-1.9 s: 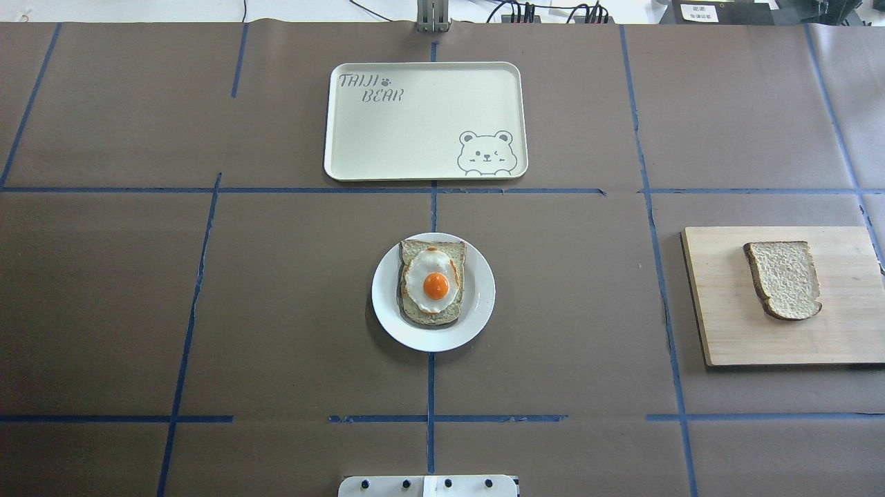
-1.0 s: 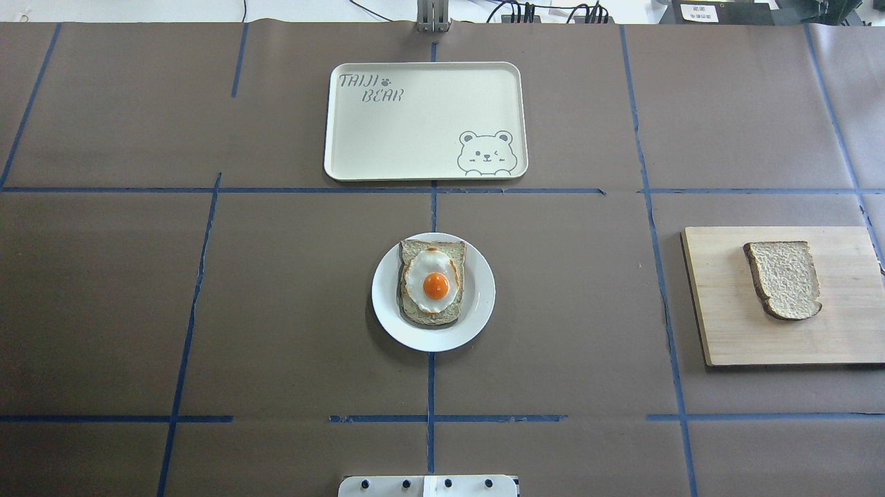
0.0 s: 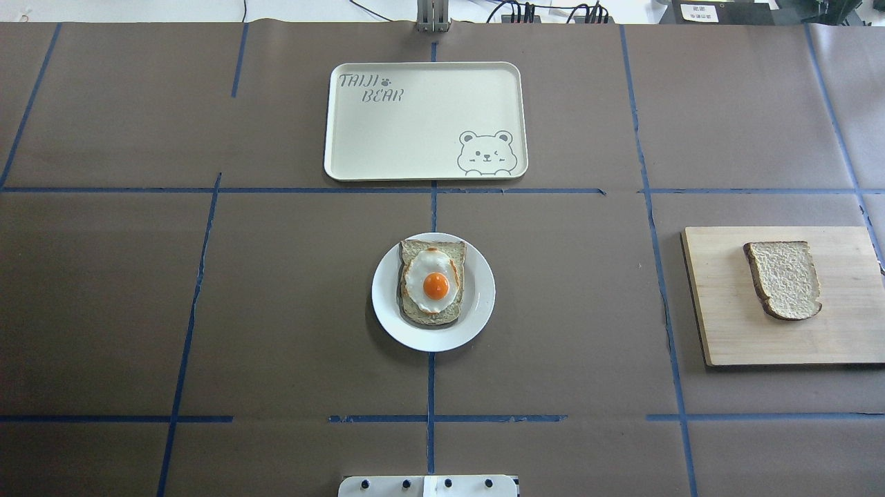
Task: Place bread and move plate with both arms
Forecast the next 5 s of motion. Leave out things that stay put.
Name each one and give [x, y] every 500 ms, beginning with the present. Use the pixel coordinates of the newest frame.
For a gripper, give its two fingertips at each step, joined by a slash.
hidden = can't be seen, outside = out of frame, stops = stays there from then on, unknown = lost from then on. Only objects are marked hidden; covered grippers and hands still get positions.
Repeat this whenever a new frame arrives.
robot's right gripper: outside outside outside [815, 240]/[864, 247] [794, 260]/[843, 268] [793, 272]/[835, 278] [796, 276]/[831, 281] [799, 278]/[827, 283] [807, 281]/[816, 282] [809, 280]/[813, 281] [805, 275]/[808, 275]

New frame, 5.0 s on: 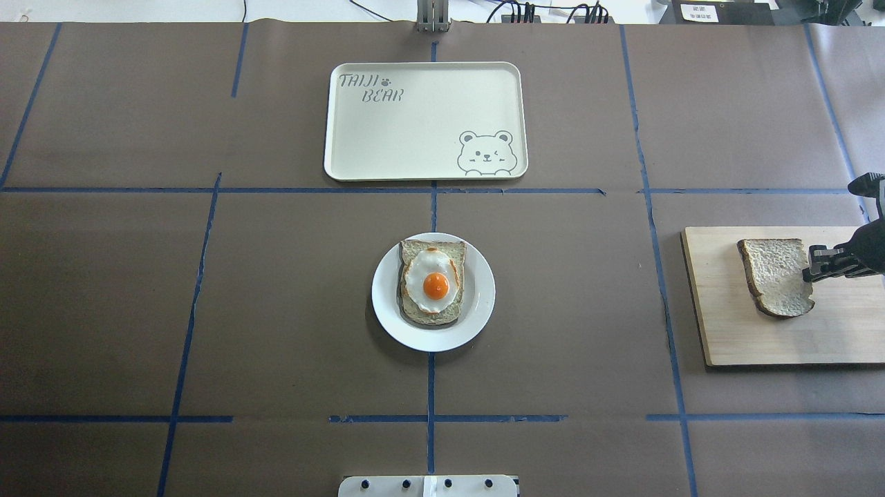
plain bread slice: [777, 276] [772, 274] [768, 250] [764, 225] [698, 172] [577, 146] [459, 216] [425, 283] [429, 291] stops
robot's right gripper: [805, 276]/[809, 276] [804, 272]/[805, 272] [801, 263]/[802, 264] [804, 228]/[805, 228] [753, 158]/[754, 158] [603, 133]/[604, 133] [478, 220]/[479, 221] [449, 288]/[450, 288] [457, 293]/[458, 293] [460, 289]/[463, 290] [448, 261]/[487, 272]

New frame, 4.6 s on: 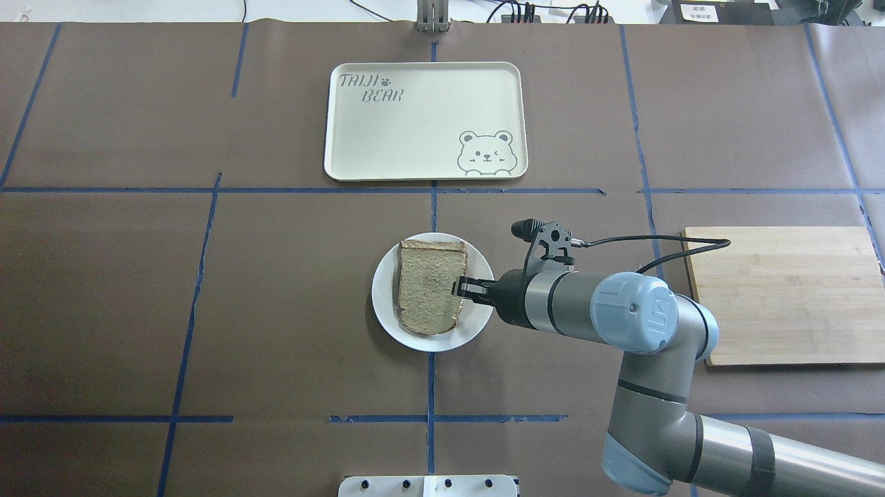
robot's left gripper: outside outside outside [66, 190]/[105, 175] [174, 209]/[206, 183] [274, 247]/[299, 218] [321, 279]/[341, 259] [357, 302]/[375, 286] [376, 309]/[392, 296] [386, 315]/[400, 304] [397, 316]/[411, 305]
robot's right gripper: [457, 288]/[465, 290] [448, 256]/[490, 268] [499, 207]/[548, 221] [586, 194]/[642, 190] [692, 183]/[749, 172] [786, 184]/[840, 172] [820, 181]/[872, 170] [823, 180]/[874, 170] [828, 181]/[880, 172] stops

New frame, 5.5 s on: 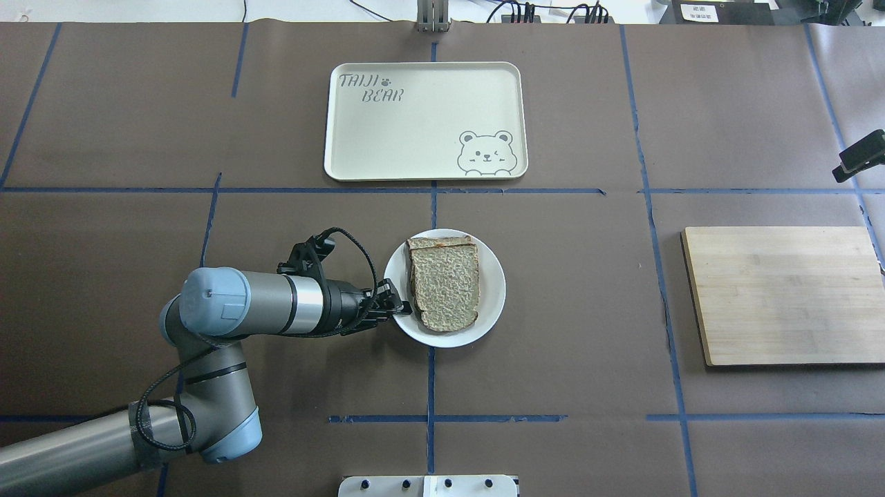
plain bread slice: [447, 286] [463, 269] [466, 211] [449, 123] [423, 95] [412, 88] stops
round white plate: [445, 287] [453, 271] [454, 217] [440, 137] [415, 109] [405, 103] stops
toast with fried egg: [442, 279] [450, 261] [447, 207] [429, 132] [405, 105] [396, 98] stops
robot's left gripper: [406, 312]/[412, 308] [417, 293]/[419, 291] [425, 241]/[426, 239] [425, 168]/[426, 166] [403, 126]/[403, 124] [401, 135]/[402, 126] [364, 173]/[382, 130] [263, 154]/[305, 121] [50, 128]/[113, 120] outside outside
robot's right gripper: [838, 177]/outside [854, 181]/outside outside outside outside outside outside outside outside outside outside

